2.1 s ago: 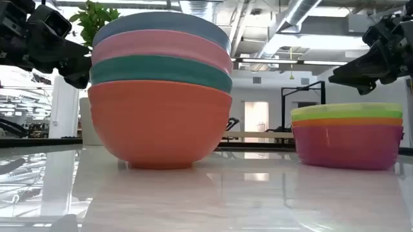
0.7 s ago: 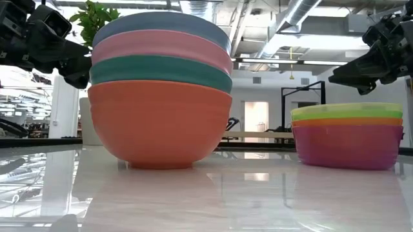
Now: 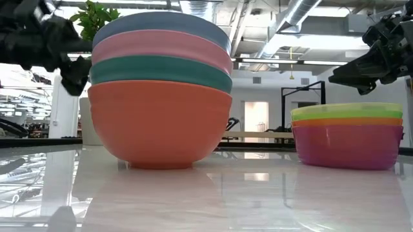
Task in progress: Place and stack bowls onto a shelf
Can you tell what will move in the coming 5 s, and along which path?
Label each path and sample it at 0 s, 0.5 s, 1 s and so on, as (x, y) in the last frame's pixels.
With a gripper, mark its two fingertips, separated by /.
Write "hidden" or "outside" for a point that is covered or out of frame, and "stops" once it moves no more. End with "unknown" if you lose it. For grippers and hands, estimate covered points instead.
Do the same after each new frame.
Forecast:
large blue bowl: (162, 55) (162, 55) (162, 55) (162, 55) (162, 55) (162, 55) (154, 49) (146, 44) (137, 39) (174, 24) (206, 14)
large pink bowl: (162, 73) (162, 73) (162, 73) (162, 73) (162, 73) (162, 73) (154, 69) (146, 65) (137, 61) (155, 63) (161, 63)
large teal bowl: (161, 99) (161, 99) (161, 99) (161, 99) (161, 99) (161, 99) (153, 95) (144, 92) (136, 89) (154, 92) (159, 91)
large coral bowl: (160, 124) (160, 124) (160, 124) (160, 124) (160, 124) (160, 124) (152, 122) (144, 119) (136, 117) (152, 121) (158, 121)
robot's left gripper: (108, 65)/(103, 50) (111, 81)/(114, 66) (112, 16)/outside outside (152, 40)/(154, 6) (151, 85)/(152, 61) (153, 82)/(152, 69) (151, 87)/(150, 82) (150, 84)/(150, 84) (168, 46)/(168, 46) (196, 26)/(196, 26)
robot's right gripper: (334, 73)/(329, 81) (334, 73)/(329, 81) (329, 57)/(327, 73) (329, 55)/(327, 71) (330, 62)/(328, 78) (330, 67)/(329, 82) (331, 69)/(330, 84) stops

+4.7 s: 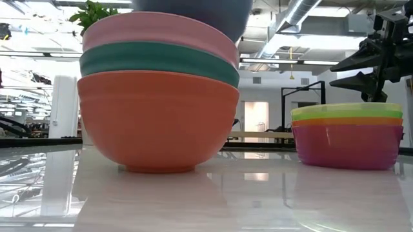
large blue bowl: (192, 12) (216, 15) hidden hidden hidden hidden hidden hidden hidden hidden hidden
robot's left gripper: (179, 33)/(179, 33) (197, 31)/(197, 31) (187, 54)/(187, 54) (195, 72)/(195, 72) (199, 88)/(199, 88) (194, 94)/(194, 94) (192, 98)/(192, 98) (192, 98)/(192, 98) (191, 104)/(191, 104) stops

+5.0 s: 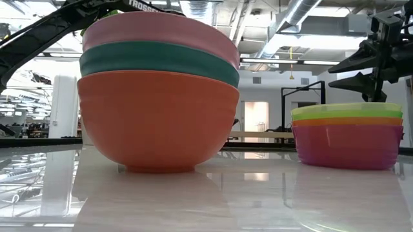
robot's left gripper: (192, 107)/(190, 105) (196, 102)/(195, 99) (201, 85)/(203, 82) (222, 55)/(222, 49) (267, 10)/(273, 0) (271, 27)/(283, 17) (277, 25)/(295, 17) (293, 61)/(314, 55) (302, 89)/(323, 84) (299, 103)/(318, 103) (296, 104)/(314, 104)

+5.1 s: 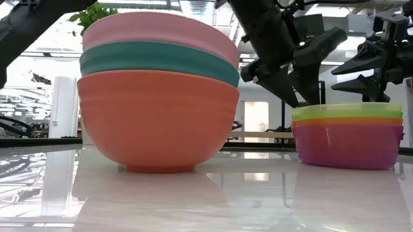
small yellow bowl: (347, 124) (347, 124) (347, 124) (347, 124) (347, 124) (347, 124) (347, 124) (346, 124) (344, 121) (341, 118) (339, 111)
small green bowl: (347, 132) (347, 132) (347, 132) (347, 132) (347, 132) (347, 132) (347, 132) (346, 131) (343, 128) (339, 125) (335, 118)
small orange bowl: (347, 140) (347, 140) (347, 140) (347, 140) (347, 140) (347, 140) (347, 140) (346, 139) (341, 136) (337, 132) (331, 125)
small magenta bowl: (347, 147) (347, 147) (347, 147) (347, 147) (347, 147) (347, 147) (347, 147) (346, 146) (340, 142) (334, 139) (328, 131)
robot's left gripper: (299, 105)/(316, 106) (304, 102)/(323, 103) (304, 96)/(324, 98) (300, 100)/(319, 101) (298, 107)/(317, 108) (306, 108)/(317, 109) (303, 118)/(314, 119) (302, 115)/(313, 116) (309, 117)/(309, 118) (308, 101)/(308, 101) (319, 75)/(319, 75)

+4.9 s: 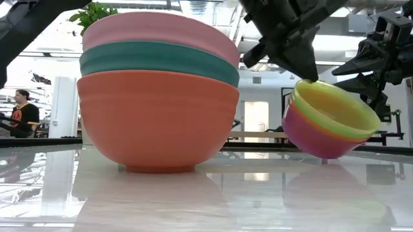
small yellow bowl: (336, 111) (351, 112) (331, 127) (331, 127) (331, 127) (331, 127) (328, 127) (329, 115) (330, 99) (312, 90) (281, 96)
small green bowl: (332, 118) (347, 119) (331, 133) (331, 133) (331, 133) (331, 133) (328, 133) (329, 121) (324, 125) (311, 132) (308, 133)
small orange bowl: (328, 124) (343, 126) (331, 139) (331, 139) (331, 139) (331, 139) (328, 139) (329, 126) (322, 130) (311, 137) (308, 139)
small magenta bowl: (325, 131) (339, 133) (331, 145) (331, 145) (331, 145) (331, 145) (327, 144) (328, 131) (321, 136) (311, 143) (308, 144)
robot's left gripper: (316, 79)/(316, 79) (333, 71)/(333, 71) (315, 77)/(316, 76) (289, 106)/(299, 104) (295, 114)/(304, 112) (296, 124)/(303, 123) (301, 118)/(301, 118) (300, 105)/(300, 105) (303, 97)/(303, 97) (288, 86)/(288, 86) (259, 92)/(259, 92)

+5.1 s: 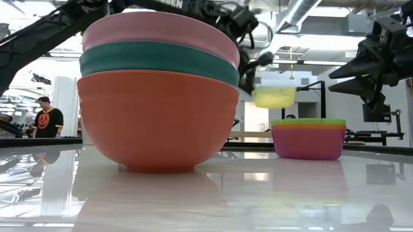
small yellow bowl: (274, 97) (267, 113) (262, 123) stops
small green bowl: (308, 133) (308, 133) (308, 133) (308, 133) (308, 133) (308, 133) (308, 133) (308, 133) (308, 133) (301, 129) (295, 131)
small orange bowl: (308, 139) (308, 139) (308, 139) (308, 139) (308, 139) (308, 139) (308, 139) (308, 139) (308, 139) (301, 134) (296, 136)
small magenta bowl: (308, 144) (308, 144) (308, 144) (308, 144) (308, 144) (308, 144) (308, 144) (308, 144) (308, 144) (302, 139) (296, 141)
robot's left gripper: (256, 96)/(256, 96) (247, 115)/(247, 115) (245, 114)/(251, 113) (265, 76)/(273, 72) (281, 19)/(291, 10) (297, 21)/(308, 10) (308, 56)/(322, 46) (281, 96)/(294, 93) (271, 115)/(282, 114) (267, 118)/(275, 118) (255, 125)/(263, 127)
robot's right gripper: (329, 77)/(329, 90) (329, 77)/(329, 90) (329, 77)/(329, 90) (329, 77)/(329, 90) (331, 44)/(328, 60) outside outside/(375, 2) outside/(373, 7) stops

